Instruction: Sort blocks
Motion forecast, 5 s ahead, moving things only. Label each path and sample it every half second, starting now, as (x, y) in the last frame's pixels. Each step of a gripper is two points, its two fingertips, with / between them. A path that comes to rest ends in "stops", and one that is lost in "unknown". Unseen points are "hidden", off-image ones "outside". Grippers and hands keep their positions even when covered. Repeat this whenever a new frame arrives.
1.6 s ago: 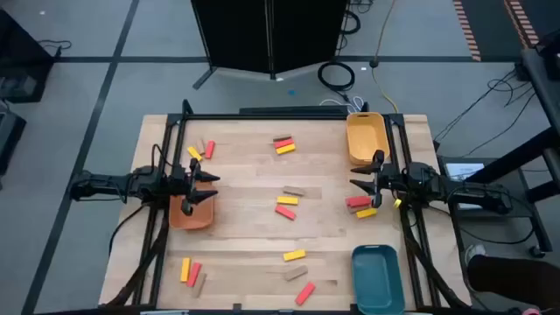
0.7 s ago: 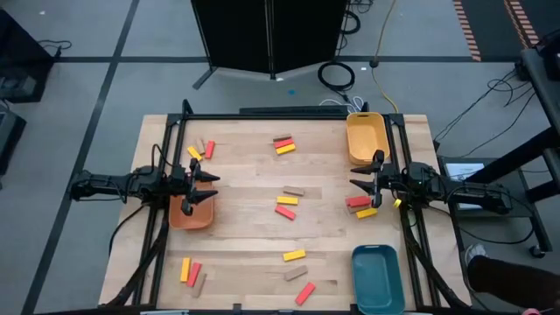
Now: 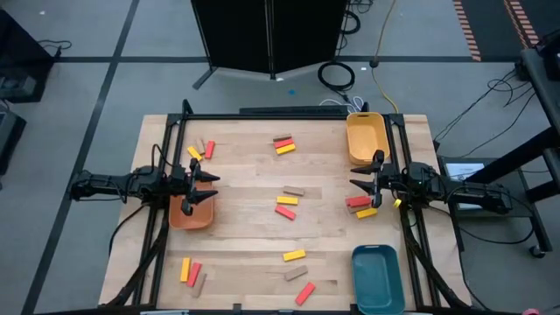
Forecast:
robot's right gripper: (350, 180)/(351, 171) (350, 180)/(351, 171) (350, 180)/(351, 171) (350, 180)/(351, 171) (350, 180)/(351, 171) (350, 180)/(351, 171) (350, 179)/(351, 170) (350, 178)/(351, 170) (351, 178)/(351, 169) (345, 177)/(346, 168) (330, 175)/(331, 166)

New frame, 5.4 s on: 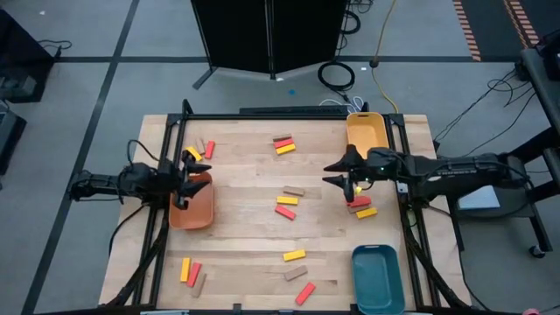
robot's left gripper: (211, 169)/(209, 182) (231, 167)/(231, 181) (280, 177)/(278, 192) (318, 184)/(315, 198) (349, 190)/(351, 203) (353, 192)/(356, 203) (355, 195)/(358, 206) (354, 195)/(356, 207) (353, 195)/(356, 206) (353, 197)/(355, 209) (354, 199)/(355, 206)
robot's right gripper: (322, 179)/(323, 171) (329, 183)/(330, 175) (350, 199)/(351, 191) (360, 205)/(361, 197) (376, 200)/(379, 192) (376, 196)/(379, 188) (374, 193)/(378, 186) stops

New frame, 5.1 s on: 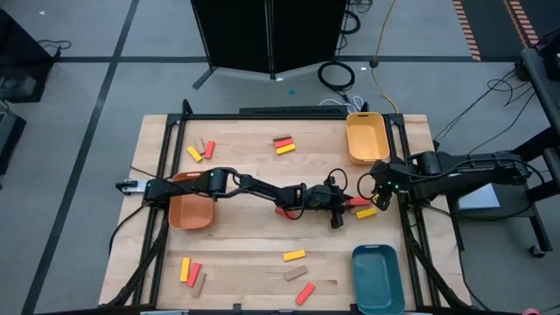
red block: (360, 201) (358, 199) (332, 185) (273, 160) hidden hidden hidden hidden hidden hidden (194, 203)
robot's left gripper: (354, 200)/(355, 206) (353, 198)/(354, 204) (324, 181)/(324, 187) (259, 157)/(261, 163) (206, 172)/(211, 176) (186, 196)/(190, 200) (193, 192)/(196, 197) (187, 188)/(191, 198) (201, 186)/(207, 199) (249, 198)/(250, 214) (292, 206)/(289, 221)
robot's right gripper: (372, 193)/(376, 186) (369, 192)/(373, 185) (361, 187)/(364, 179) (341, 183)/(343, 174) (305, 193)/(304, 183) (283, 198)/(283, 188) (283, 198)/(283, 188) (283, 197)/(283, 188) (283, 198)/(283, 188) (296, 205)/(296, 196) (310, 223)/(308, 214)

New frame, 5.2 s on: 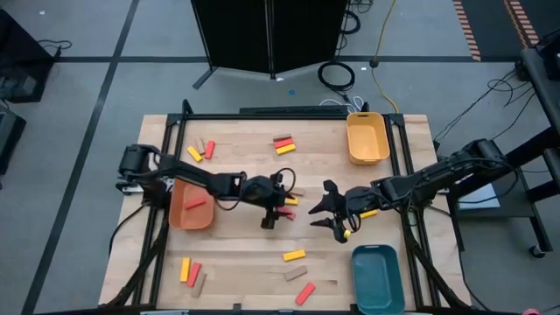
red block: (285, 212) (285, 212) (285, 212) (285, 214) (281, 205) (251, 191) (226, 187) (213, 189) (205, 193) (206, 202) (207, 210)
robot's left gripper: (294, 200)/(292, 215) (296, 208)/(293, 222) (291, 211)/(288, 223) (290, 215)/(289, 220) (289, 207)/(288, 212) (257, 184)/(257, 190) (201, 194)/(205, 198) (198, 189)/(202, 192) (198, 191)/(203, 194) (198, 191)/(204, 195) (197, 187)/(206, 193)
robot's right gripper: (310, 223)/(309, 213) (310, 223)/(309, 213) (310, 223)/(309, 213) (310, 223)/(309, 213) (310, 223)/(309, 213) (308, 220)/(308, 210) (308, 219)/(307, 209) (308, 217)/(307, 207) (297, 202)/(298, 192) (284, 194)/(286, 185) (285, 194)/(285, 194)

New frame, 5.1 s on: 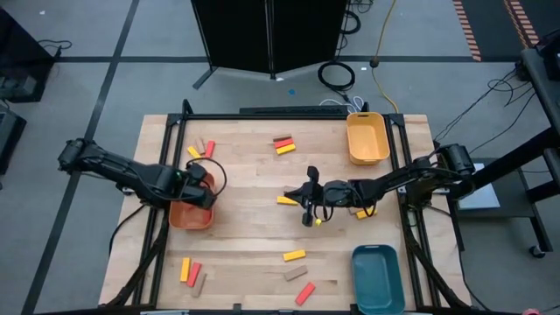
red block: (210, 150) (210, 150) (210, 150) (210, 150) (210, 150) (210, 150) (214, 150) (219, 150) (223, 153) (210, 177) hidden
robot's left gripper: (197, 184)/(207, 190) (198, 162)/(208, 168) (203, 142)/(212, 147) (207, 141)/(216, 146) (206, 142)/(214, 146) (208, 146)/(216, 150) (211, 146)/(215, 148) (221, 147)/(224, 150) (227, 150)/(229, 153) (206, 181)/(209, 184) (202, 201)/(205, 204)

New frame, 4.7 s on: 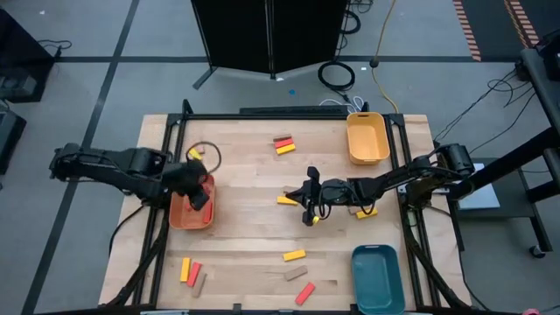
red block: (205, 186) hidden hidden (193, 214) (193, 214) hidden (193, 214) stops
robot's left gripper: (205, 194)/(207, 197) (199, 202)/(202, 205) (198, 201)/(203, 207) (199, 202)/(204, 209) (222, 208)/(225, 216) (217, 237)/(220, 245) (197, 263)/(204, 268) stops

